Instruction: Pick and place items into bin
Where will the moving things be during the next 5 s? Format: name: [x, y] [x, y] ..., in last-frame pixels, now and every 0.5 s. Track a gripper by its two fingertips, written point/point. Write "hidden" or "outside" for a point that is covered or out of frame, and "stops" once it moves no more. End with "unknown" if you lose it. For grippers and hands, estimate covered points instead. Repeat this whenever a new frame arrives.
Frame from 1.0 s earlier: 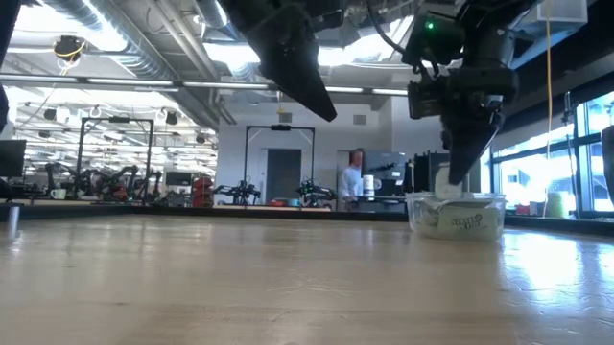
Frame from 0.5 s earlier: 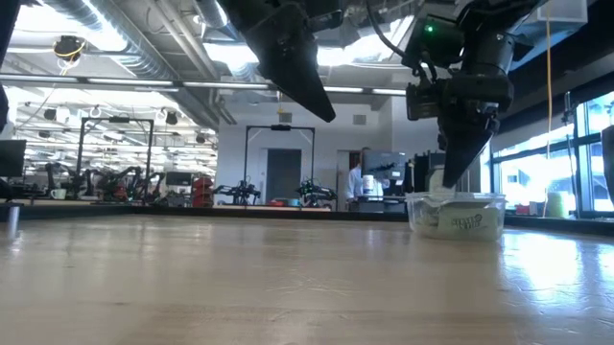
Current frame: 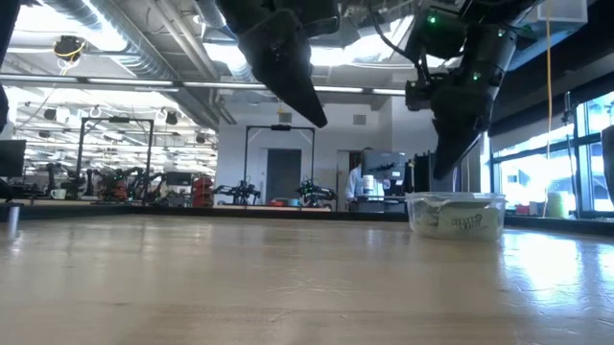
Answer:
robot's left gripper: [321, 124]/[321, 124] [303, 79]/[303, 76] [222, 54]/[222, 50] [189, 54]/[188, 50] [173, 32]/[171, 28] [164, 58]/[162, 54] [166, 72]/[164, 68] [165, 93]/[163, 91] stops
robot's right gripper: [436, 178]/[438, 179] [443, 95]/[441, 101] [469, 98]/[465, 106] [498, 62]/[489, 74] [500, 70]/[491, 82] [493, 82]/[483, 94] stops

